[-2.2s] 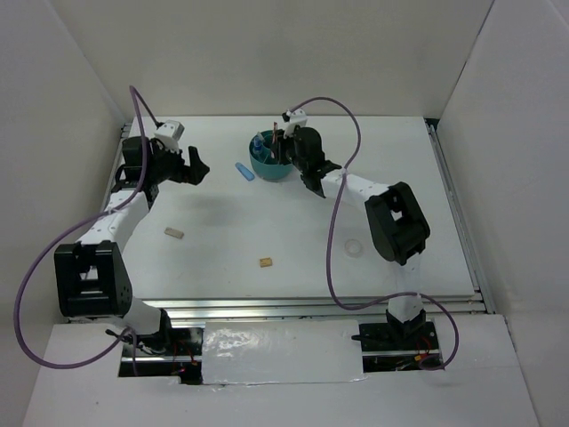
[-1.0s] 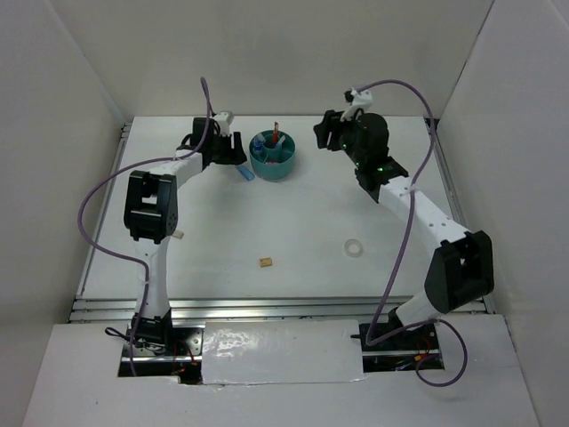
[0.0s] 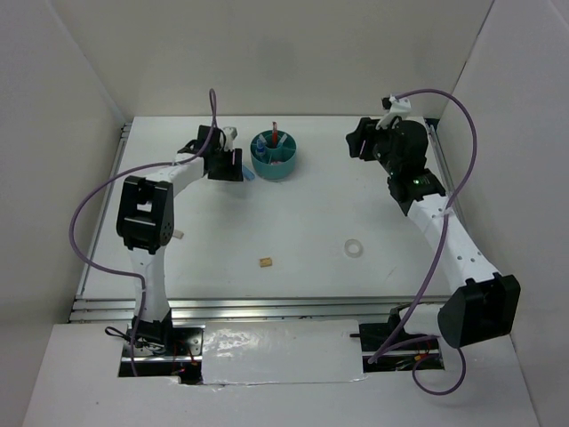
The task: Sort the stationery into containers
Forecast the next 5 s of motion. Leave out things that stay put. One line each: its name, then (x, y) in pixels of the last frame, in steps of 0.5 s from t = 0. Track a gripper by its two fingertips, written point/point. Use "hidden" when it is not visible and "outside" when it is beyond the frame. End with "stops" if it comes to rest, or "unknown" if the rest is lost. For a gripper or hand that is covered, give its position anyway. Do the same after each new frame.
light blue stick: (244, 171) (241, 175) (238, 179) hidden hidden (238, 187) (258, 178) (268, 189) (279, 176) (289, 163) (297, 146)
robot's left gripper: (226, 178)/(243, 179) (228, 163)/(246, 162) (227, 168)/(244, 169) (222, 195)/(239, 197) (226, 190)/(240, 192) (231, 199)/(238, 200) (256, 177)/(262, 180) (264, 189)/(270, 193) (267, 189)/(273, 193) (245, 173)/(270, 184) (204, 163)/(231, 164)
robot's right gripper: (348, 135)/(365, 134) (350, 140)/(367, 139) (353, 140)/(370, 140) (355, 142)/(372, 141) (352, 149)/(368, 147) (341, 153)/(355, 150) (290, 171)/(302, 171) (264, 173)/(274, 175) (266, 175)/(271, 176) (279, 169)/(282, 169) (302, 123)/(306, 124)

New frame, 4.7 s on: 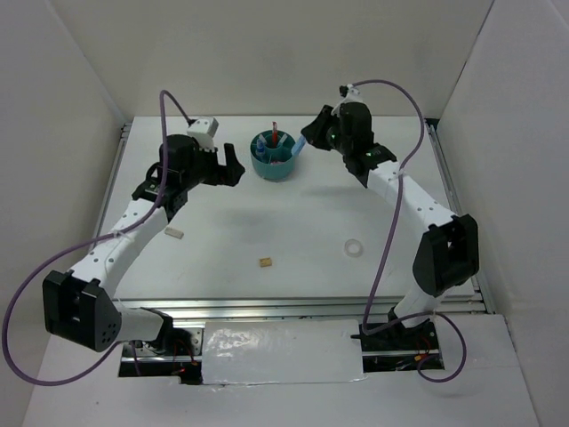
light blue stick: (300, 144) (295, 148) (290, 150) (286, 154) (280, 161) stops
robot's left gripper: (218, 164)/(244, 168) (191, 163)/(216, 161) (187, 172)/(212, 167) (181, 174)/(204, 168) (180, 172)/(204, 172) (187, 180)/(209, 188) (188, 187)/(210, 195) stops
robot's right gripper: (303, 131)/(306, 132) (298, 135)/(301, 136) (292, 136)/(295, 137) (280, 141)/(290, 143) (291, 145)/(296, 144) (354, 227)/(360, 222) (350, 262)/(366, 245) (350, 257)/(367, 240) (346, 256)/(360, 239) (351, 257)/(363, 239) (348, 257)/(358, 241)

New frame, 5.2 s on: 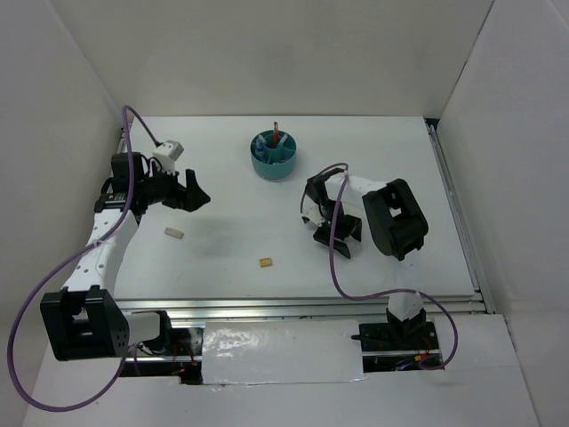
clear tape roll: (354, 248) (353, 246) hidden (316, 124) (307, 123) (297, 132) (291, 133) (289, 136) (286, 144) stops
robot's left gripper: (187, 190)/(209, 197) (189, 192)/(210, 198) (192, 189)/(211, 197) (196, 193)/(214, 198) (197, 194)/(215, 198) (198, 197)/(216, 200) (199, 198)/(216, 201) (199, 197)/(216, 200) (197, 196)/(214, 198) (172, 187)/(190, 197) (165, 225)/(169, 241)
robot's right gripper: (349, 257)/(359, 242) (344, 246)/(351, 234) (331, 154)/(340, 145) (308, 134)/(315, 124) (300, 130)/(305, 118) (291, 138)/(295, 126) (285, 144)/(288, 132) (285, 140)/(287, 128) (283, 144)/(287, 126) (303, 148)/(309, 132) (341, 152)/(350, 138)

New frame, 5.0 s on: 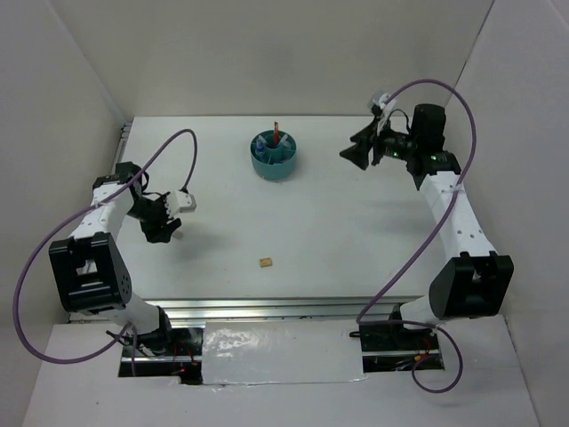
beige eraser: (174, 233) (174, 233) (174, 233) (174, 233) (174, 233) (174, 233) hidden hidden (217, 142) (249, 131) (257, 129)
robot's left gripper: (165, 225)/(169, 241) (178, 222)/(177, 239) (184, 219)/(180, 235) (182, 222)/(177, 239) (183, 218)/(179, 234) (183, 227)/(177, 246) (178, 229)/(174, 239) (200, 173)/(201, 179) (226, 132)/(230, 134) (247, 125)/(251, 125) (257, 124)/(260, 125)
robot's right gripper: (341, 152)/(350, 138) (349, 185)/(361, 175) (355, 185)/(366, 176) (356, 187)/(368, 179) (356, 189)/(367, 181) (356, 191)/(367, 182) (356, 191)/(368, 183) (356, 192)/(368, 183) (354, 196)/(365, 189) stops

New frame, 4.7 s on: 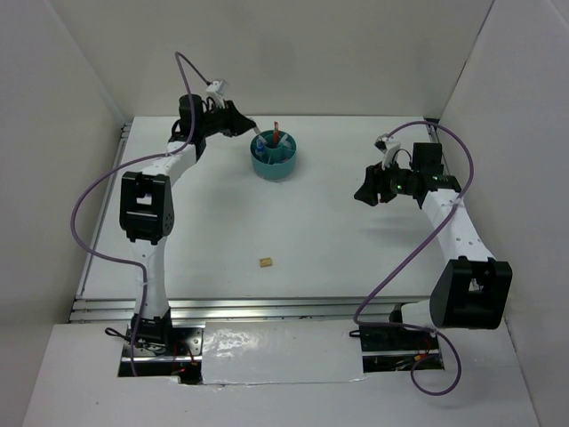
small yellow eraser: (265, 262) (265, 262) (265, 262) (265, 262) (265, 262) (265, 262) (265, 262) (265, 262) hidden hidden (235, 126)
robot's left gripper: (252, 123)/(255, 124) (256, 125)/(259, 126) (253, 123)/(257, 124) (250, 129)/(260, 131) (238, 120)/(249, 122) (222, 178)/(237, 193) (248, 250)/(255, 269) (256, 249)/(263, 267) (264, 255)/(266, 262) (228, 152)/(233, 155) (237, 132)/(241, 133)
robot's right gripper: (355, 195)/(366, 189) (357, 195)/(368, 189) (357, 195)/(368, 189) (357, 196)/(368, 189) (357, 196)/(368, 190) (360, 200)/(371, 193) (361, 207)/(374, 200) (362, 209)/(375, 202) (363, 209)/(375, 202) (362, 211)/(374, 204) (361, 212)/(373, 206)

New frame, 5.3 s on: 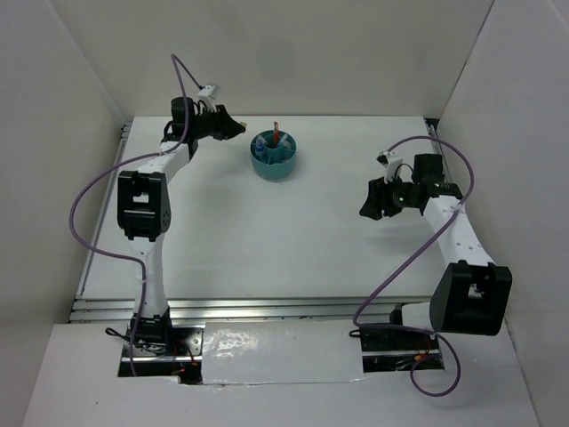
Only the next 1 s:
small yellow eraser: (242, 125) (258, 130) hidden
robot's left gripper: (241, 127)/(245, 128) (256, 131)/(260, 132) (255, 132)/(262, 134)

